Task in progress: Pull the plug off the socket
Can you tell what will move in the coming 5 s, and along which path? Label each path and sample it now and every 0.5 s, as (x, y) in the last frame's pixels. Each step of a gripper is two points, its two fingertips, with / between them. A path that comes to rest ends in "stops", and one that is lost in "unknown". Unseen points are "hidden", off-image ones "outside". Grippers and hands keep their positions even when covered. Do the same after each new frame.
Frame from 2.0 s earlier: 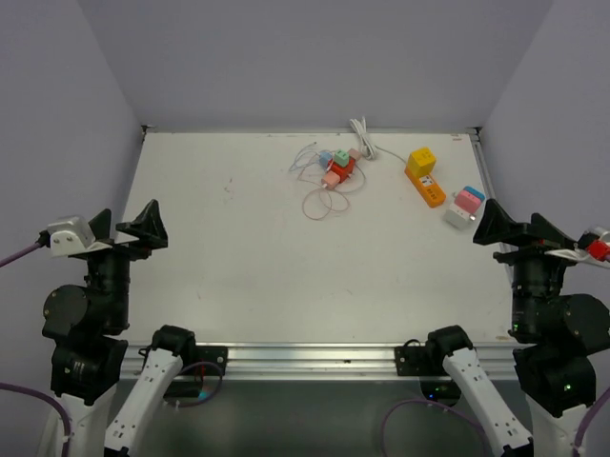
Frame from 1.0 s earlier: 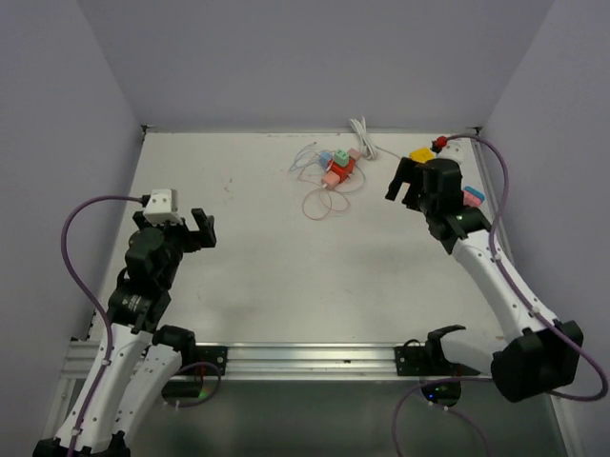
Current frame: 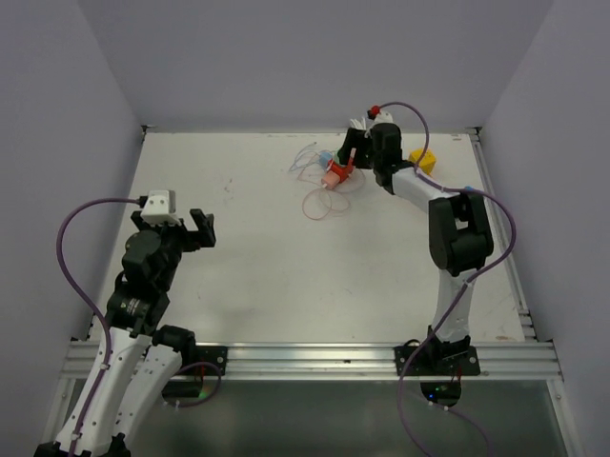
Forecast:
red cube socket: (340, 169) (340, 169) (321, 189) (293, 234) (291, 242) (287, 245) (287, 247) (286, 248) (284, 249) (282, 254) (282, 255)
pink charger with cable: (330, 179) (330, 179) (309, 197) (282, 243) (277, 249) (273, 252) (272, 254) (272, 255) (271, 257) (269, 262) (269, 264)
blue charger with cable: (325, 159) (325, 159) (310, 174) (283, 217) (280, 225) (277, 228) (275, 229) (275, 229) (274, 233) (271, 237) (270, 237)
robot's left gripper: (175, 215)/(212, 215) (177, 216)/(214, 216) (178, 216)/(215, 216) (192, 220)/(226, 221) (224, 236)/(252, 232) (246, 247)/(268, 238) (261, 254)/(281, 244) (253, 237)/(271, 227) (236, 241)/(257, 226) (254, 251)/(274, 239) (257, 255)/(277, 243)
robot's right gripper: (339, 154)/(361, 155) (330, 159)/(346, 156) (318, 180)/(326, 177) (287, 228)/(295, 224) (288, 233)/(296, 230) (284, 237)/(292, 234) (282, 238)/(290, 235) (283, 238)/(291, 235) (283, 241)/(290, 238) (279, 245)/(286, 242) (280, 246)/(287, 243)

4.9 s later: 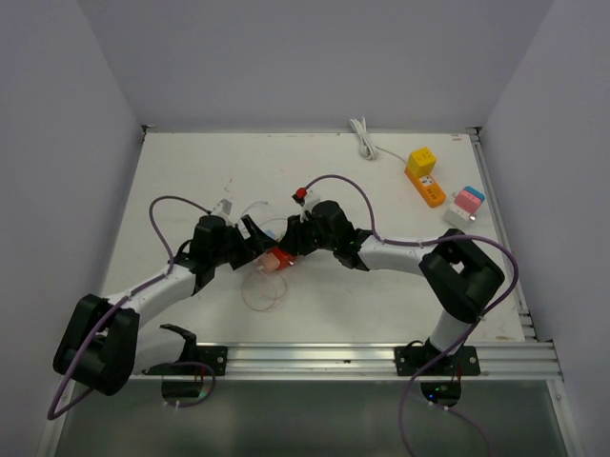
red cube socket: (282, 255) (282, 256) (282, 257) (281, 259) (280, 260) (281, 261) (265, 256) (257, 254) stops
green plug adapter: hidden hidden hidden hidden hidden hidden (314, 210) (333, 228) (337, 238) (344, 233) (343, 234)
pink charger with cable: (269, 264) (270, 265) (269, 265) (268, 266) (267, 267) (267, 266) (248, 267) stops
blue charger with cable: (270, 237) (270, 238) (269, 240) (268, 242) hidden hidden (251, 242) hidden (242, 241) hidden (242, 242)
robot's left gripper: (257, 254)/(276, 243) (259, 257)/(276, 243) (267, 255)/(279, 240) (268, 256)/(278, 243) (264, 255)/(277, 244) (265, 254)/(278, 243) (247, 244)/(249, 243) (246, 227)/(248, 226) (227, 237)/(248, 232) (230, 239)/(260, 239) (245, 239)/(273, 249)
robot's right gripper: (279, 245)/(286, 242) (280, 247)/(287, 243) (279, 249)/(286, 246) (279, 249)/(286, 246) (280, 249)/(287, 247) (284, 249)/(291, 247) (306, 213)/(314, 213) (328, 221)/(335, 222) (327, 236)/(335, 238) (342, 216)/(365, 222) (338, 225)/(361, 224)

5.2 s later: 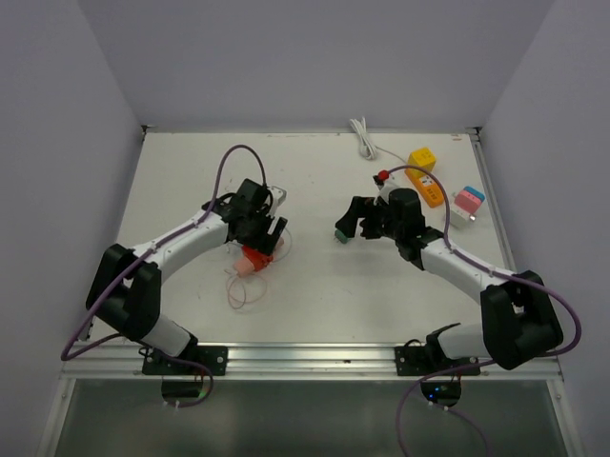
red cube socket: (258, 254) (258, 255) (257, 256) (262, 259) (268, 263) (275, 265) (278, 266) (279, 268) (282, 270) (289, 269) (307, 262)
brownish pink plug adapter: (274, 242) (274, 242) hidden hidden (285, 248) (292, 250) (294, 250) hidden hidden hidden (322, 245)
pink charger with cable: (244, 267) (244, 267) (243, 268) (248, 272) (255, 276) (262, 278) (266, 280) (268, 282) (272, 284) (278, 283) (297, 275)
robot's left gripper: (248, 240)/(273, 251) (253, 235)/(275, 250) (255, 239)/(275, 254) (259, 242)/(274, 254) (269, 247)/(285, 259) (276, 248)/(291, 261) (276, 249)/(291, 261) (275, 250)/(293, 266) (275, 252)/(294, 270) (281, 252)/(296, 266) (298, 246)/(312, 260)
robot's right gripper: (337, 224)/(360, 223) (335, 223)/(357, 221) (334, 225)/(355, 222) (333, 225)/(354, 222) (310, 237)/(329, 237) (287, 237)/(303, 239) (288, 246)/(293, 246) (289, 249)/(294, 250) (290, 250)/(295, 251) (295, 247)/(300, 248) (315, 239)/(320, 240)

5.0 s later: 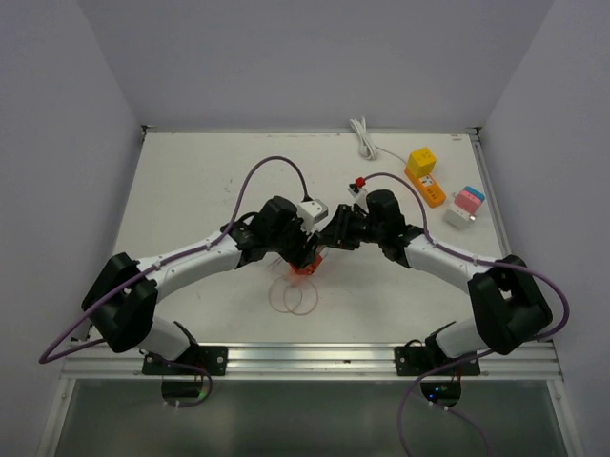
red cube socket: (306, 262) (316, 257) (274, 277) (269, 261) (266, 246) (270, 237) (272, 225) (268, 228) (266, 223) (258, 206) (244, 192)
brownish pink plug adapter: (321, 246) (331, 240) (340, 190) (343, 229) (335, 243) (333, 246) hidden hidden (333, 246) (333, 246) hidden
pink charger with cable: (296, 275) (305, 270) (263, 291) (261, 277) (264, 265) (273, 257) (277, 244) (274, 246) (272, 242) (280, 252) (297, 277)
blue charger with cable: hidden hidden (258, 265) (251, 252) (246, 243) (249, 240) hidden hidden hidden hidden hidden
robot's left gripper: (298, 246)/(312, 260) (306, 241)/(320, 255) (272, 267)/(287, 280) (263, 242)/(281, 251) (258, 233)/(278, 236) (260, 227)/(280, 226) (259, 218)/(278, 213) (253, 221)/(272, 214) (246, 214)/(264, 206) (237, 198)/(255, 188) (221, 186)/(238, 174)
robot's right gripper: (315, 239)/(320, 240) (325, 233)/(330, 235) (341, 179)/(347, 180) (342, 231)/(347, 233) (334, 231)/(347, 236) (303, 237)/(321, 235) (274, 250)/(290, 245) (271, 244)/(276, 242) (269, 240)/(274, 238) (274, 246)/(279, 244) (293, 270)/(300, 269)

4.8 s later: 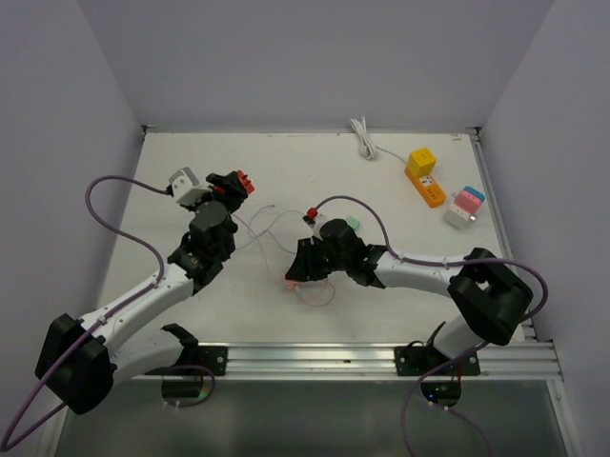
red cube socket: (238, 185) (256, 207) (265, 222) (270, 230) (275, 232) (276, 231) (282, 229) (298, 224) (309, 220) (310, 226) (309, 229)
pink charger with cable: (292, 280) (307, 271) (314, 270) stops
blue charger with cable: hidden hidden hidden hidden hidden hidden (268, 242) (284, 238) (297, 235) (297, 243) (297, 247)
robot's left gripper: (217, 184)/(233, 172) (238, 198)/(256, 190) (250, 218)/(268, 211) (257, 222)/(275, 215) (261, 222)/(278, 214) (264, 224)/(280, 215) (260, 224)/(277, 215) (242, 215)/(273, 216) (274, 228)/(300, 245) (292, 237)/(312, 255) (301, 244)/(307, 251)
robot's right gripper: (288, 275)/(294, 274) (307, 264)/(313, 264) (300, 254)/(321, 252) (282, 240)/(302, 235) (270, 240)/(290, 234) (270, 238)/(285, 234) (270, 240)/(285, 232) (298, 240)/(314, 231) (309, 230)/(324, 219) (309, 240)/(324, 229) (307, 237)/(321, 229)

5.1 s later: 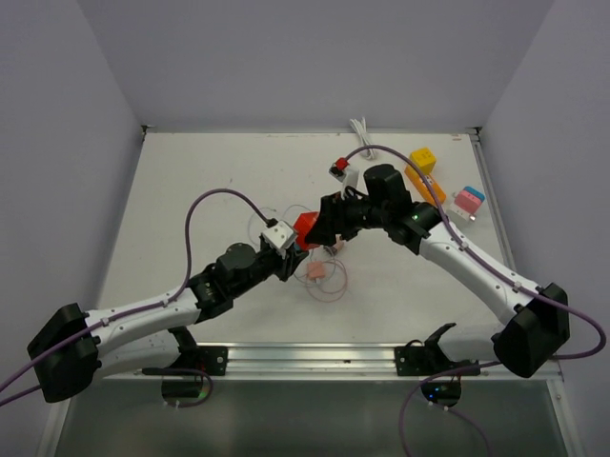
red cube socket: (309, 229) (323, 215) (354, 192) (378, 207) (373, 204) (350, 183) (332, 164) stops
blue charger with cable: (297, 248) (295, 252) (289, 264) hidden hidden (283, 261) stops
robot's left gripper: (301, 245)/(307, 251) (301, 251)/(308, 256) (284, 263)/(292, 267) (276, 251)/(289, 255) (264, 250)/(294, 259) (216, 205)/(252, 207) (194, 215)/(230, 215) stops
robot's right gripper: (307, 237)/(321, 229) (315, 221)/(331, 214) (346, 199)/(367, 195) (367, 211)/(389, 211) (364, 212)/(386, 212) (342, 185)/(362, 182) (323, 166)/(342, 161) (318, 169)/(344, 161) (352, 151)/(384, 146) (442, 178)/(474, 191) (462, 186)/(490, 204)

